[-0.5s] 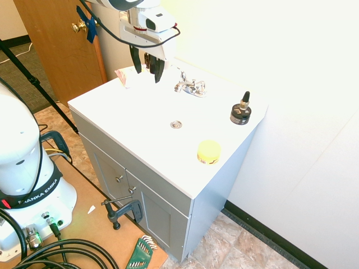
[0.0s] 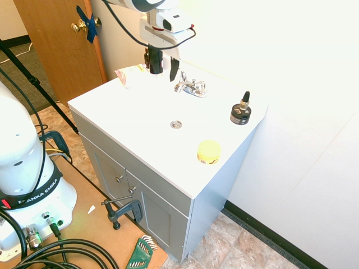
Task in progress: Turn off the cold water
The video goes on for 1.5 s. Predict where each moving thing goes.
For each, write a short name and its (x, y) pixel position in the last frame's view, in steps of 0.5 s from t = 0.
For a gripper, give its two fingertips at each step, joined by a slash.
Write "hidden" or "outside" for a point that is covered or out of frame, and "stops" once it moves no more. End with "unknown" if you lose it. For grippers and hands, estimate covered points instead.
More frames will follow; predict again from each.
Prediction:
gripper: (173, 74)/(159, 65) (196, 84)/(184, 76) (206, 92)/(194, 84) (219, 91)/(207, 83)

